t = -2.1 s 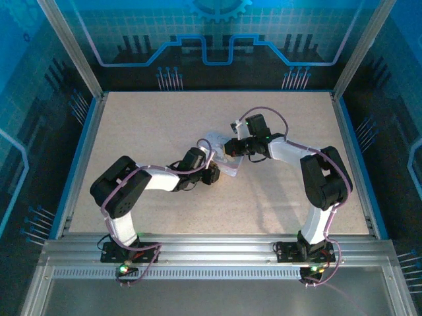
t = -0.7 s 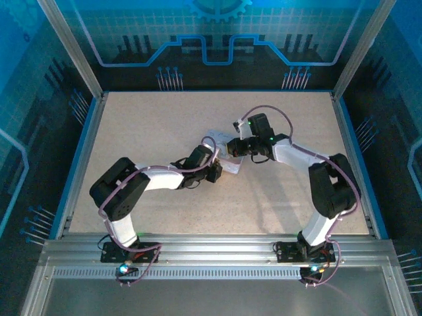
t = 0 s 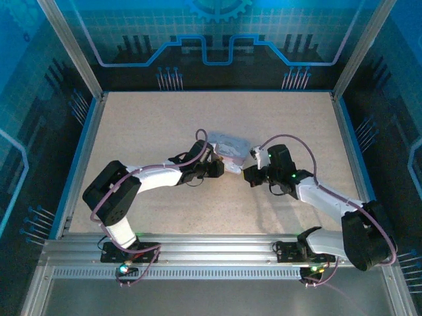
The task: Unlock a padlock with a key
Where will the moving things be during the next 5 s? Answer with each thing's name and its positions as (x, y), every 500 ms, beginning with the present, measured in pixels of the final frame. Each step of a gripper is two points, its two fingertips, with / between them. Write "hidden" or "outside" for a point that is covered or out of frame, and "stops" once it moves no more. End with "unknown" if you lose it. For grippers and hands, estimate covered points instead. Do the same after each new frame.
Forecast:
small metal key: (241, 169) (235, 174) (235, 169) (232, 171) (229, 174) (227, 172) stops
robot's right gripper: (244, 172)/(244, 172) (238, 177)/(238, 177) (240, 172)/(240, 172) (238, 174)/(238, 174) (234, 178)/(234, 178) (230, 175)/(230, 175) stops

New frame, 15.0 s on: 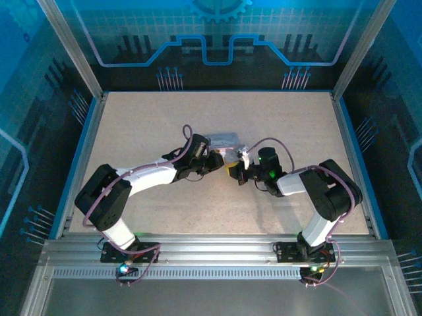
small metal key: (225, 165) (225, 164) (225, 164) (224, 163) (226, 167) (229, 171) (226, 175) (223, 176) (222, 174) (220, 172) (219, 171)
robot's left gripper: (219, 162)/(222, 161) (220, 162)/(223, 160) (220, 162)/(223, 160) (219, 162)/(222, 160) (220, 163)/(223, 161) (220, 163)/(223, 162) (215, 169)/(217, 168) stops
robot's right gripper: (227, 167)/(227, 167) (228, 167)/(228, 167) (228, 167)/(228, 167) (226, 167)/(226, 167) (228, 169)/(228, 169) (230, 173)/(230, 173) (229, 179)/(229, 179) (224, 177)/(224, 177) stops

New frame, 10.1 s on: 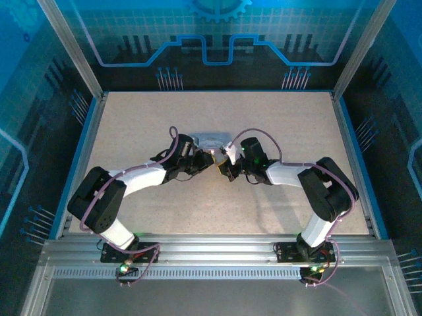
small metal key: (216, 163) (217, 163) (217, 163) (218, 163) (219, 161) (219, 161) (218, 163) (216, 165) (216, 163) (223, 149) (237, 140)
robot's left gripper: (211, 162)/(214, 160) (212, 161)/(214, 159) (213, 161)/(215, 160) (214, 160)/(216, 159) (214, 160)/(216, 159) (215, 160)/(217, 159) (214, 163)/(217, 161) (212, 168)/(217, 165) (199, 167)/(212, 163) (172, 155)/(191, 149) (211, 132)/(227, 133)
robot's right gripper: (219, 166)/(219, 166) (219, 166)/(219, 166) (219, 166)/(219, 166) (221, 166)/(221, 166) (221, 165)/(221, 165) (222, 164)/(222, 164) (221, 167)/(221, 167) (219, 169)/(219, 169) (220, 170)/(220, 170) (223, 149)/(223, 149) (243, 143)/(243, 143)

